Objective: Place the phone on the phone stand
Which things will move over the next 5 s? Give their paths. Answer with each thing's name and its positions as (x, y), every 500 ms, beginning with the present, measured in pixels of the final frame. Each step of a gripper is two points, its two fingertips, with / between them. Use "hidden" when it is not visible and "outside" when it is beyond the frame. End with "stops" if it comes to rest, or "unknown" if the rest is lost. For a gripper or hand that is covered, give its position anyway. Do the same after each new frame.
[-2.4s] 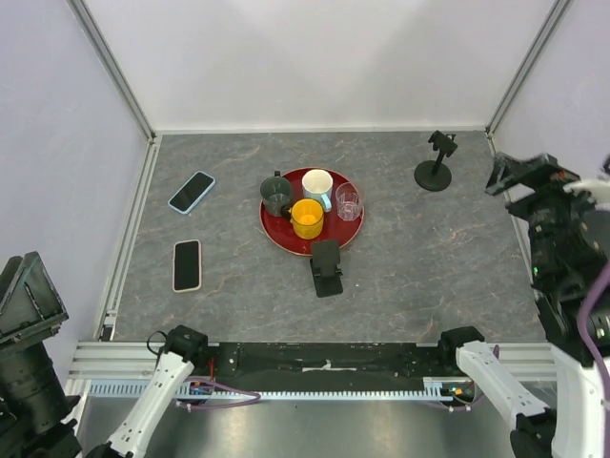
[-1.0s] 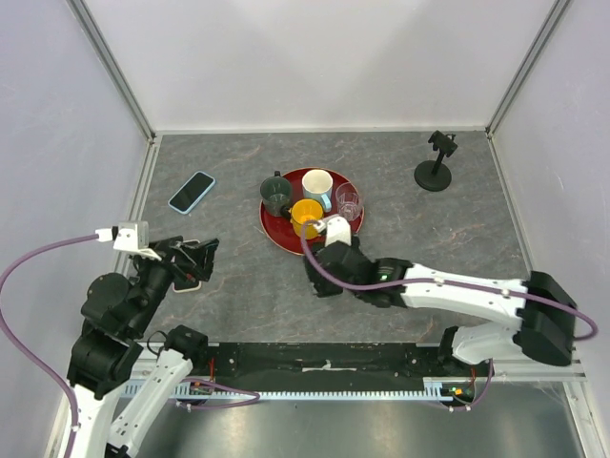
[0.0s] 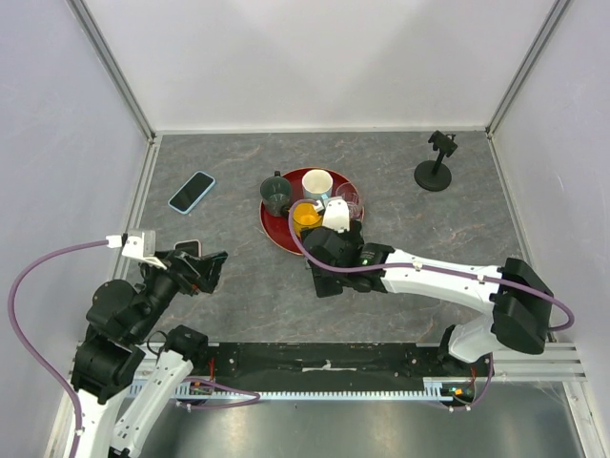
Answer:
black folding phone stand: (326, 268) (326, 268) (302, 279) (289, 275) stops
robot's left gripper: (197, 247)/(225, 250) (199, 248)/(226, 251) (200, 247)/(226, 251) (201, 249)/(227, 252) (202, 250)/(227, 253) (204, 250)/(230, 252) (211, 249)/(240, 245) (214, 245)/(246, 240) (219, 237)/(248, 232) (201, 193)/(230, 190) (167, 184)/(191, 173)
robot's right gripper: (313, 248)/(346, 241) (312, 251)/(341, 246) (298, 259)/(324, 258) (278, 255)/(304, 256) (281, 253)/(307, 254) (275, 255)/(308, 253) (275, 253)/(309, 242) (307, 266)/(338, 249) (323, 278)/(350, 257) (328, 288)/(353, 265) (345, 288)/(366, 262)

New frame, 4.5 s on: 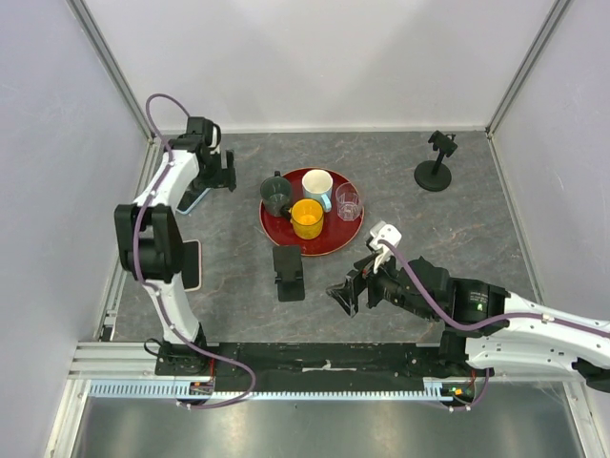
phone in light blue case: (192, 192) (192, 192) (192, 192) (198, 195) (201, 196) (201, 197) (201, 198) (198, 203) (207, 189) (232, 193) (246, 202)
robot's left gripper: (201, 193)/(230, 190) (166, 184)/(190, 172) (176, 188)/(193, 173) (186, 202)/(204, 188) (189, 205)/(214, 198) (192, 201)/(213, 198) (192, 201)/(213, 198) (188, 211)/(210, 205) (191, 189)/(213, 179) (227, 195)/(249, 194) (237, 203)/(257, 207)
robot's right gripper: (328, 288)/(353, 265) (345, 287)/(366, 262) (338, 290)/(359, 264) (345, 289)/(365, 262) (354, 290)/(371, 263) (351, 288)/(370, 262) (348, 287)/(368, 261) (341, 285)/(364, 261) (330, 282)/(354, 261) (290, 251)/(321, 234) (240, 190)/(271, 179)

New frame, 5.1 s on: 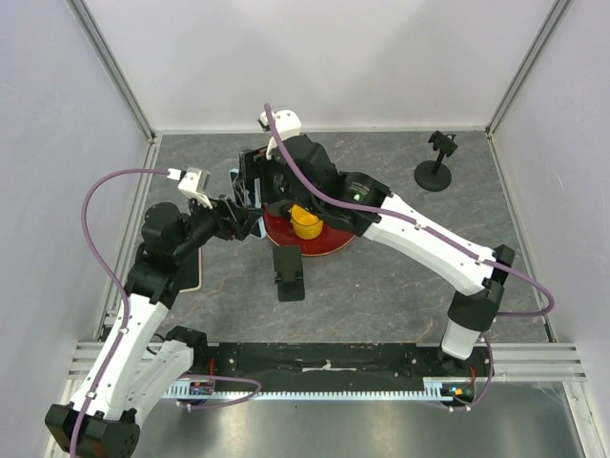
phone in light blue case: (248, 203) (250, 205) (256, 199) (268, 175) (292, 186) (304, 216) (309, 204) (308, 201) (304, 207) (304, 214) (303, 230)
robot's left gripper: (239, 204)/(260, 209) (242, 205)/(262, 210) (246, 209)/(265, 215) (233, 198)/(259, 208) (263, 196)/(280, 214) (277, 213)/(284, 237) (285, 219)/(288, 237) (291, 222)/(290, 240) (291, 231)/(291, 231) (292, 226)/(293, 232) (258, 202)/(272, 210)
robot's right gripper: (236, 183)/(265, 173) (250, 190)/(255, 188) (254, 194)/(255, 193) (268, 163)/(269, 162) (299, 171)/(300, 170) (307, 213)/(307, 212) (319, 188)/(320, 187) (315, 187)/(315, 186) (309, 192)/(310, 191) (313, 198)/(314, 197) (307, 220)/(308, 219)

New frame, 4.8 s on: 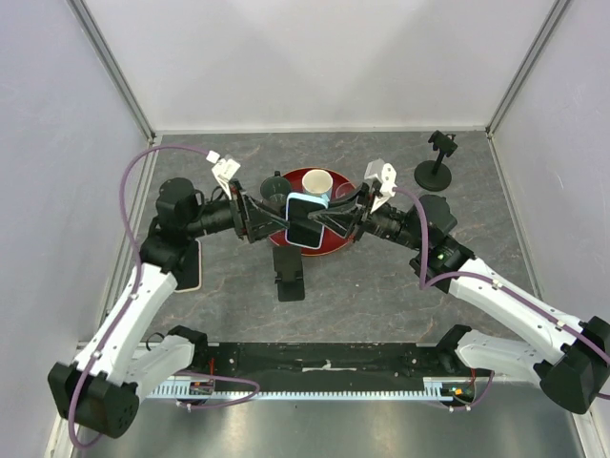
phone in light blue case: (306, 220) (297, 252) (290, 262) (286, 258) (286, 256) (286, 257) (287, 257) (287, 256) stops
robot's left gripper: (279, 213)/(288, 222) (223, 177)/(244, 178) (228, 187)/(248, 187) stops
robot's right gripper: (310, 211)/(311, 210) (294, 246)/(294, 244) (293, 252)/(293, 250) (288, 248)/(288, 246) (289, 245)/(289, 244) (289, 246)/(289, 245) (290, 247)/(290, 245) (290, 247)/(290, 242) (291, 246)/(295, 236) (289, 249)/(296, 232) (292, 246)/(305, 224)

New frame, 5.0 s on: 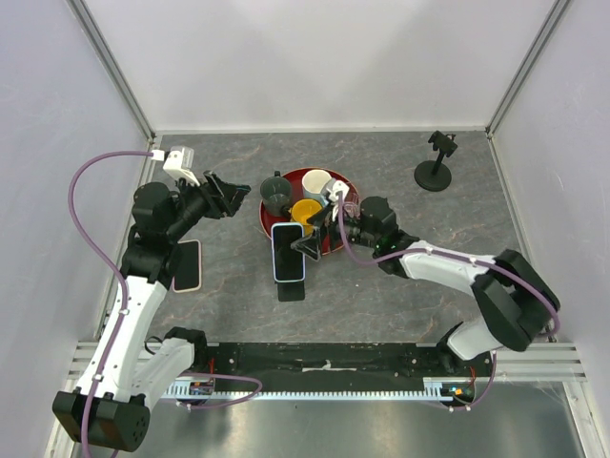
black round-base phone holder: (436, 164) (436, 164) (436, 164) (434, 163) (435, 163) (410, 216) (370, 258) (356, 267) stops
robot's left gripper: (230, 185)/(248, 186) (233, 186)/(250, 188) (239, 186)/(254, 188) (248, 191)/(261, 192) (248, 191)/(261, 192) (247, 190)/(260, 191) (269, 197)/(279, 204) (313, 253)/(318, 265) (339, 265)/(349, 276) (345, 256)/(357, 266) (345, 255)/(354, 261)
robot's right gripper: (293, 244)/(307, 221) (374, 196)/(407, 196) (450, 166)/(468, 175) (438, 147)/(460, 155) (444, 143)/(450, 145) (431, 194)/(438, 195) (385, 247)/(390, 244) (368, 254)/(371, 250) (368, 254)/(373, 250) (371, 253)/(391, 244) (372, 254)/(386, 250)

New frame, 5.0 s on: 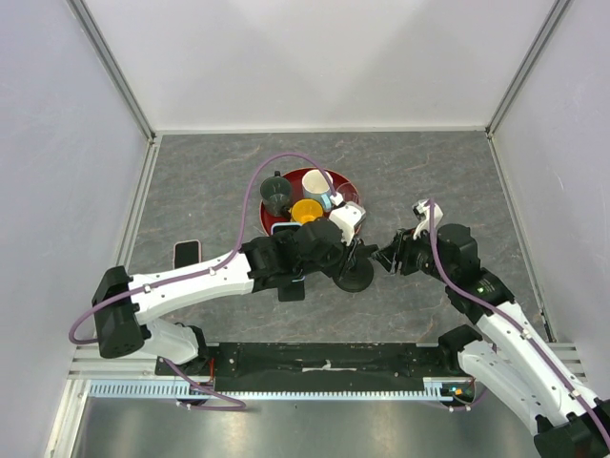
robot's left gripper: (346, 255)/(353, 261) (352, 256)/(352, 256) (343, 259)/(350, 264) (339, 252)/(359, 266) (346, 262)/(359, 272) (350, 263)/(355, 268) (356, 257)/(358, 263) (358, 254)/(361, 262) (325, 239)/(340, 267) (200, 236)/(233, 233) (163, 248)/(189, 228)
robot's right gripper: (373, 254)/(385, 251) (377, 249)/(377, 249) (377, 251)/(377, 251) (367, 255)/(375, 252) (365, 257)/(376, 251) (366, 256)/(379, 250) (372, 254)/(385, 248) (371, 253)/(386, 247) (375, 248)/(399, 241) (381, 238)/(407, 236) (369, 173)/(399, 172)

